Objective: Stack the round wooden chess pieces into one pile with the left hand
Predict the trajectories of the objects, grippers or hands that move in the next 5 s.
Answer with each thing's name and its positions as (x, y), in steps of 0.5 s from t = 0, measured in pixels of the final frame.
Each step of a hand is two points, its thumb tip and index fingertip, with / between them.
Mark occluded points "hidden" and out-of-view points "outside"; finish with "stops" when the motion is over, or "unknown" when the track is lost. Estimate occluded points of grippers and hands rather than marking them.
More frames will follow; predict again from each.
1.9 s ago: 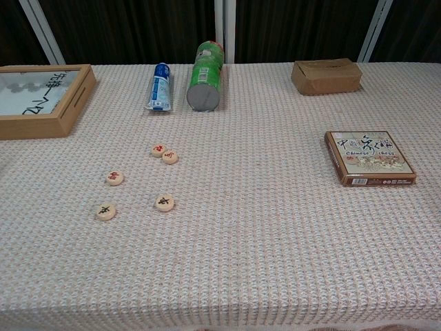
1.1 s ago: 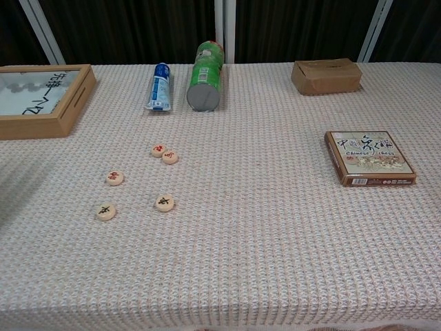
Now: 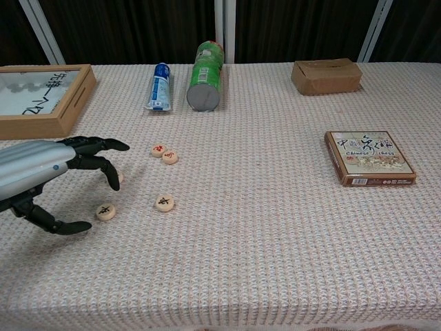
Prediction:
round wooden chess piece with black character: (105, 212) (105, 212) (105, 212) (103, 206) (106, 185) (109, 173) (110, 174) (112, 174) (114, 174) (114, 174) hidden
left robot hand: (90, 226)/(116, 189) (97, 226)/(113, 200) (101, 222)/(114, 203) (99, 216)/(112, 198) (102, 195)/(113, 178) (105, 182)/(116, 167) (107, 183)/(118, 168) (108, 182)/(120, 167) (109, 176)/(125, 158) (131, 196)/(152, 173) (150, 212)/(173, 189)

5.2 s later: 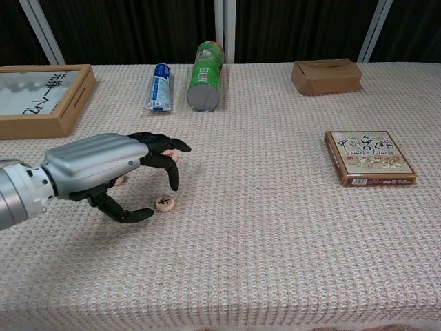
round wooden chess piece with black character: (164, 203) (164, 203) (163, 205) (158, 202) (120, 152) (112, 168) stops
left robot hand: (152, 212)/(175, 190) (154, 214)/(175, 193) (156, 214)/(172, 200) (154, 211)/(167, 196) (116, 162)/(128, 147) (107, 177)/(120, 163) (107, 176)/(120, 162) (106, 175)/(123, 157) (105, 171)/(129, 146) (143, 172)/(168, 148) (167, 167)/(188, 149)

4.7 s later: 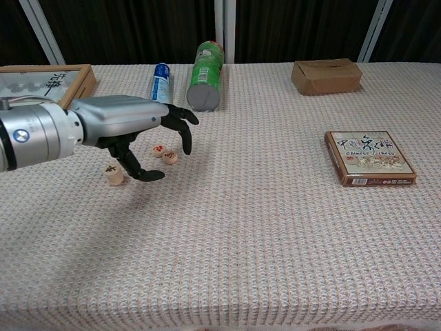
round wooden chess piece with red character: (170, 157) (170, 157) (170, 157) (169, 158) (170, 156) (167, 151) (147, 150) (118, 158) (112, 167) stops
left robot hand: (163, 175)/(187, 153) (169, 162)/(188, 146) (165, 162)/(181, 149) (164, 164)/(176, 153) (167, 164)/(178, 152) (164, 159)/(175, 147) (144, 158)/(156, 146) (115, 167)/(127, 154) (109, 176)/(121, 163) (109, 174)/(122, 161) (109, 159)/(130, 141)

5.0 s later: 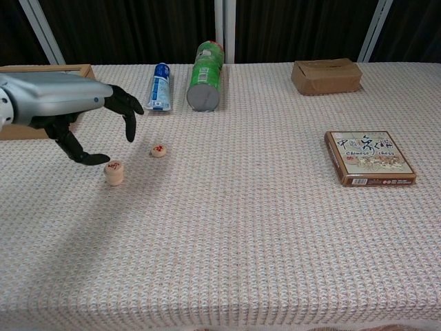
round wooden chess piece with red character: (158, 150) (158, 150) (158, 150) (158, 150) (158, 151) (158, 152) (157, 150) (148, 138) (120, 138) (105, 153) (112, 161)
left robot hand: (109, 159)/(130, 141) (145, 132)/(164, 114) (145, 147)/(161, 132) (147, 154)/(162, 140) (151, 158)/(163, 145) (155, 159)/(164, 147) (157, 157)/(165, 146) (147, 145)/(156, 134) (118, 145)/(129, 133) (103, 162)/(114, 148) (111, 170)/(121, 155)

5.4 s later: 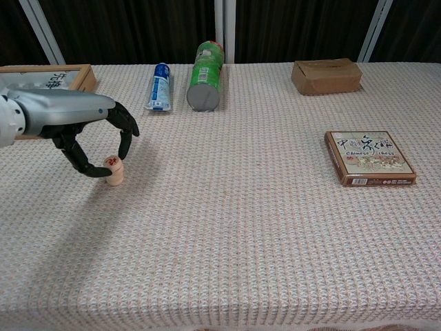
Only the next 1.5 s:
robot's left hand: (130, 151) (129, 150) (81, 118) unknown

